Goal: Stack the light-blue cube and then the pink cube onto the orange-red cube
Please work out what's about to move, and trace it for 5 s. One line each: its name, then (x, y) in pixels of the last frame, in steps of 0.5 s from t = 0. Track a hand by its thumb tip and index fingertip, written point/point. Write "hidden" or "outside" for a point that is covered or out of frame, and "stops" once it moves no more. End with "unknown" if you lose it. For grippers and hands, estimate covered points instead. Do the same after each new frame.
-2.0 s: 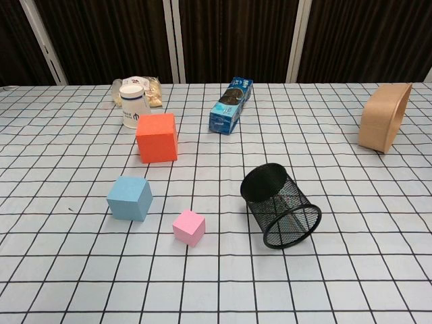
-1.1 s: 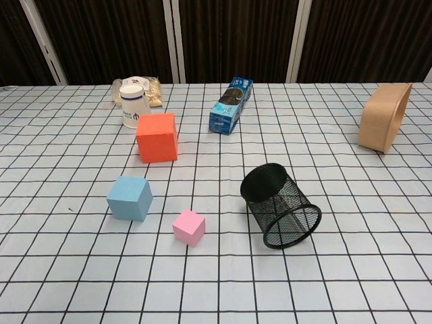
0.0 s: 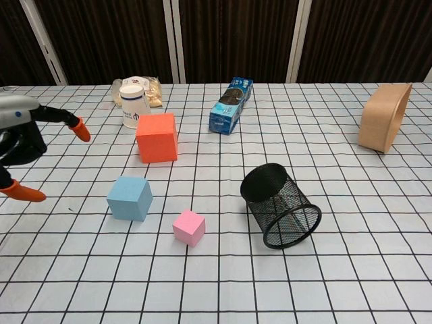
light-blue cube: (130, 198) (130, 198) (130, 198) (130, 198) (130, 198) (130, 198) (128, 192) (129, 150) (130, 118) (135, 103) (142, 104)
robot hand with orange fingertips: (45, 198)/(88, 140) (113, 205)/(136, 155) (119, 205)/(137, 161) (119, 204)/(133, 169) (126, 208)/(140, 175) (124, 210)/(136, 180) (123, 201)/(133, 172) (125, 160)/(131, 129) (130, 127)/(128, 98) (137, 111)/(134, 84) (142, 110)/(142, 85)

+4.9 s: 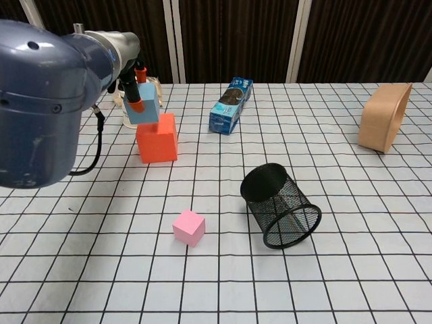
light-blue cube: (142, 103) (142, 105) (143, 107) (149, 105) (148, 107) (150, 111) stops
robot hand with orange fingertips: (142, 110)/(142, 85) (142, 112)/(141, 87) (144, 113)/(140, 89) (151, 113)/(146, 88) (149, 114)/(145, 90) (151, 117)/(148, 94) (153, 117)/(150, 94) (155, 106)/(154, 79) (158, 87)/(161, 54) (142, 160)/(157, 125) (157, 212)/(174, 181)

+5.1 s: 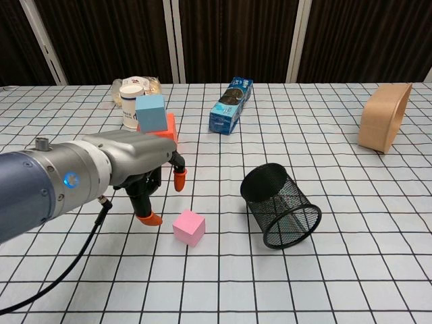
pink cube: (189, 227) (189, 227) (189, 227) (189, 225) (189, 224) (189, 224) (189, 224) (187, 219) (173, 169) (153, 90) (144, 73)
robot hand with orange fingertips: (161, 222)/(179, 191) (179, 236)/(195, 205) (189, 242)/(205, 213) (188, 236)/(202, 208) (186, 234)/(198, 208) (183, 235)/(194, 210) (183, 233)/(192, 211) (182, 225)/(190, 205) (168, 175)/(173, 154) (150, 97)/(148, 76) (142, 79)/(138, 59)

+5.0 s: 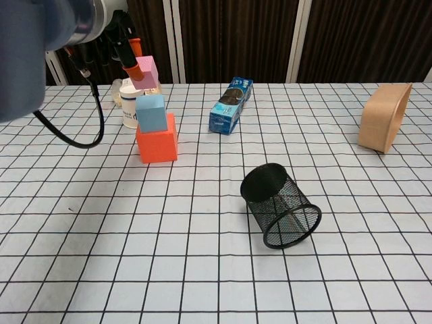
pink cube: (144, 73) (130, 69) (148, 86) (146, 80) (144, 85) (145, 87) (142, 87) stops
robot hand with orange fingertips: (142, 79)/(138, 59) (128, 75)/(124, 55) (147, 92)/(141, 74) (146, 85)/(139, 67) (144, 90)/(137, 72) (145, 92)/(138, 74) (142, 92)/(136, 74) stops

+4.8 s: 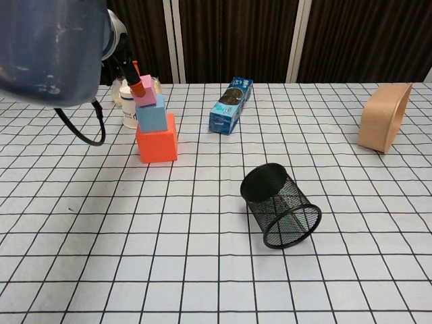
robot hand with orange fingertips: (143, 96)/(137, 78) (140, 92)/(134, 74) (139, 93)/(133, 75) (141, 95)/(136, 75) (137, 82)/(133, 62) (112, 95)/(112, 75) (102, 117)/(104, 96) (115, 131)/(118, 109) (121, 135)/(125, 111) (127, 136)/(130, 110) (129, 135)/(133, 110)

